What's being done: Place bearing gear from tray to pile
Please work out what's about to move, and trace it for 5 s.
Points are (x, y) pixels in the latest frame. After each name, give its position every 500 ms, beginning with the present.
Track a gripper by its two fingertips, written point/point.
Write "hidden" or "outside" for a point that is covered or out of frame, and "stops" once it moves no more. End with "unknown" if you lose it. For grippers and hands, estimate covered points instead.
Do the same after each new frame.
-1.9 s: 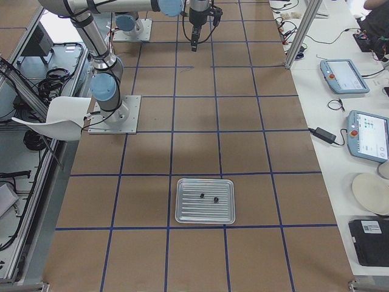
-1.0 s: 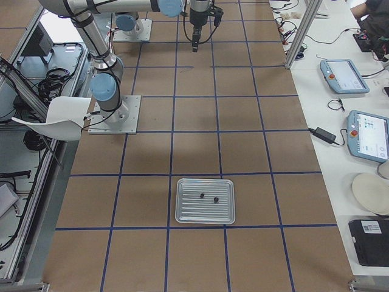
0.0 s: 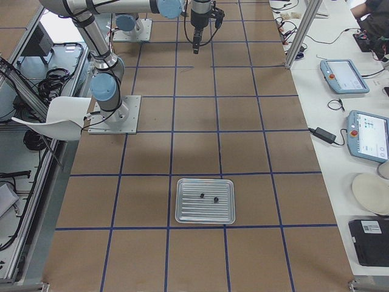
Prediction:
robot's right gripper: (199, 41)/(196, 53) (200, 43)/(196, 55) (204, 58)/(197, 70) (205, 91)/(198, 106) (209, 139)/(204, 157) (215, 170)/(210, 189) (222, 187)/(217, 206) (220, 189)/(215, 206) (220, 192)/(215, 207) (217, 195)/(213, 206) (213, 197)/(211, 201)

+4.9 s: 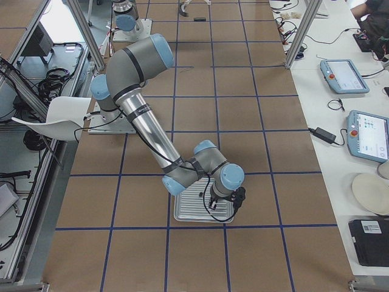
small black bearing gear: hidden hidden hidden (239, 117) (229, 98) (218, 78) (208, 63) (201, 62) (202, 62) hidden hidden
robot's left gripper: outside outside outside outside outside outside outside outside outside (208, 5)/(209, 12) (209, 32)/(210, 41)
robot's right gripper: (213, 197)/(212, 202) (215, 192)/(213, 197) (230, 161)/(229, 165) (241, 110)/(240, 114) (231, 73)/(230, 76) (216, 60)/(214, 62) (205, 59)/(203, 62) (202, 57)/(200, 61) (214, 52)/(209, 63) (228, 65)/(224, 78) (226, 97)/(224, 112)

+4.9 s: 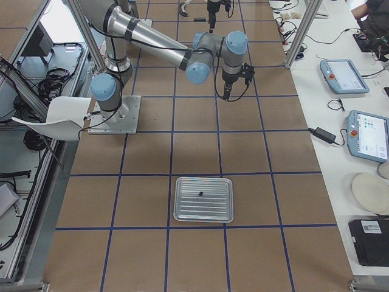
small black bearing gear: hidden (202, 62) (202, 62) (203, 62) (204, 60) (212, 42) (213, 18) (210, 10) (205, 10) (203, 11) (203, 12)
small black bearing gear: (201, 194) (201, 194) hidden hidden hidden hidden hidden hidden hidden (206, 182) (220, 148)
robot's left gripper: (209, 30)/(210, 38) (206, 47)/(207, 56) (204, 55)/(204, 64) (202, 58)/(202, 65) (203, 59)/(203, 62) (212, 38)/(212, 40) (213, 14)/(214, 16) (207, 4)/(207, 5) (203, 8)/(203, 10) (203, 7)/(203, 10) outside/(207, 1)
robot's right gripper: (227, 93)/(225, 107) (213, 129)/(212, 147) (203, 162)/(200, 180) (199, 182)/(196, 199) (202, 186)/(199, 203) (202, 188)/(199, 203) (201, 190)/(199, 202) (201, 193)/(200, 199) (200, 192)/(199, 197) (204, 182)/(203, 187) (223, 143)/(222, 148)

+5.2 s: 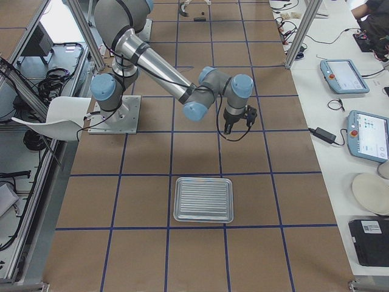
small black bearing gear: (226, 133) (219, 102) (211, 72) (208, 64) (205, 62) (203, 61) hidden hidden hidden hidden hidden
robot's left gripper: outside outside outside outside outside outside (208, 1)/(210, 9) (206, 33)/(208, 41) (206, 49)/(208, 58) (203, 55)/(205, 65) (201, 57)/(202, 66)
robot's right gripper: (228, 122)/(227, 125) (224, 81)/(223, 84) (213, 65)/(211, 68) (207, 59)/(204, 62) (205, 58)/(202, 61) (212, 51)/(204, 60) (221, 55)/(214, 67) (218, 61)/(214, 74) (214, 53)/(210, 66) (210, 52)/(207, 65) (209, 52)/(206, 64)

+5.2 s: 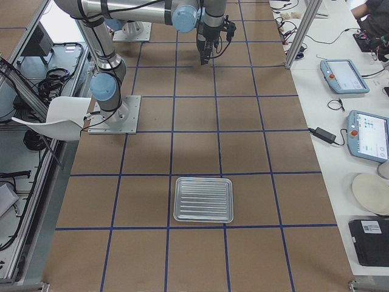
robot's left gripper: (201, 58)/(202, 65) (203, 59)/(204, 62) (209, 49)/(210, 52) (213, 27)/(214, 30) (207, 9)/(208, 12) (204, 7)/(204, 9) (203, 8)/(204, 10) (204, 7)/(204, 10) (204, 2)/(204, 8) outside/(207, 1) outside
robot's right gripper: (208, 50)/(206, 63) (205, 45)/(204, 58) (203, 45)/(202, 58) (201, 48)/(200, 60) stops

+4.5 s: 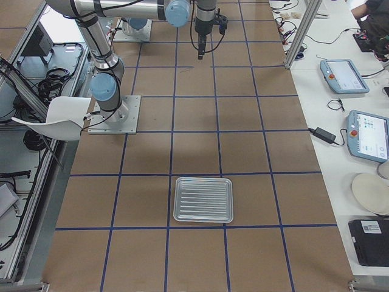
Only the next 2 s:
robot's left gripper: outside/(207, 0) outside outside outside outside

